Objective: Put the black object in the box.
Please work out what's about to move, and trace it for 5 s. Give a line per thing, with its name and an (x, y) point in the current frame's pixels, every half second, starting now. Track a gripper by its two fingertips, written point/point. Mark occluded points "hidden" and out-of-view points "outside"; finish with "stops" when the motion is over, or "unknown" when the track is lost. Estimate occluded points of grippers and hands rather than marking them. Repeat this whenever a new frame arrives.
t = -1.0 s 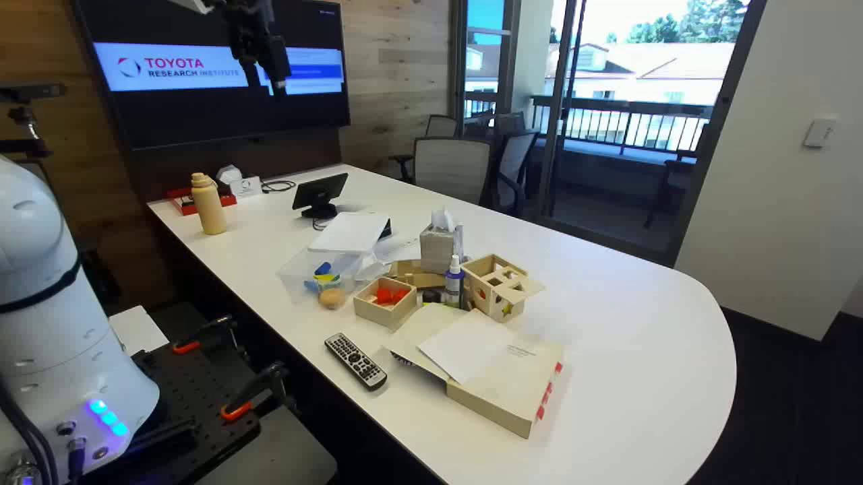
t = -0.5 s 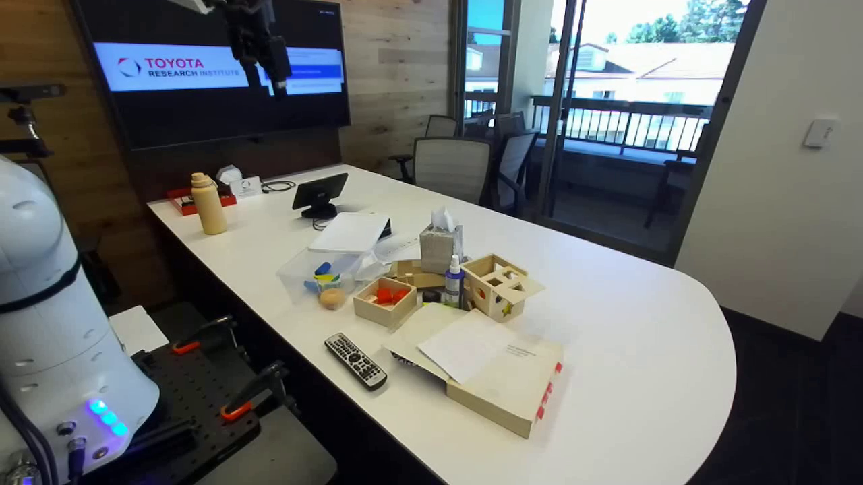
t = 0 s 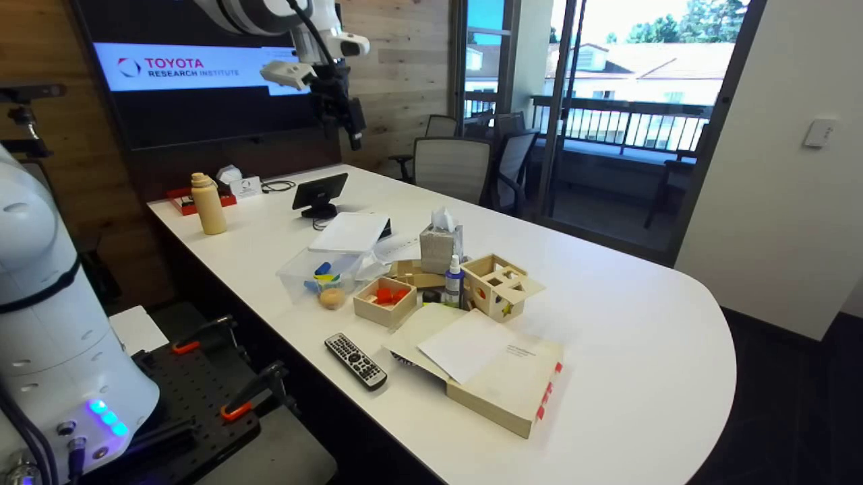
small black object: (431, 298) (431, 298) (431, 298) (431, 298) (431, 298) (431, 298) (431, 298) (430, 298) (428, 293) (422, 272) (397, 264)
gripper: (356, 147)/(332, 139) (399, 214)/(378, 204) (430, 258)/(411, 246) (436, 278)/(420, 264) (430, 296)/(417, 280) (431, 302)/(418, 285) (433, 300)/(422, 286) (430, 298)/(425, 292) (427, 295)/(423, 290) (427, 269)/(423, 265) (399, 261)/(395, 257)

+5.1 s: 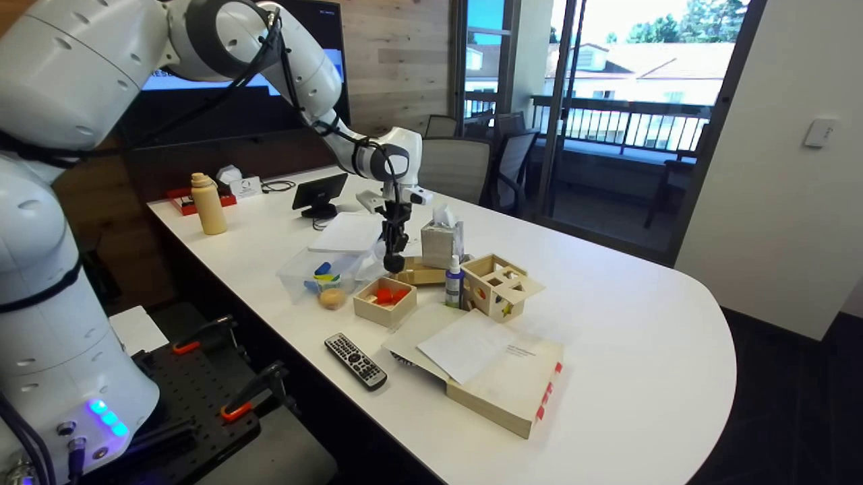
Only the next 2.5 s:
small black object: (394, 263) (374, 278) (367, 290) (372, 295) (376, 301) (380, 306)
gripper: (393, 262)/(390, 258) (373, 278)/(370, 274) (368, 289)/(364, 285) (376, 290)/(372, 286) (377, 296)/(371, 289) (386, 286)/(374, 274)

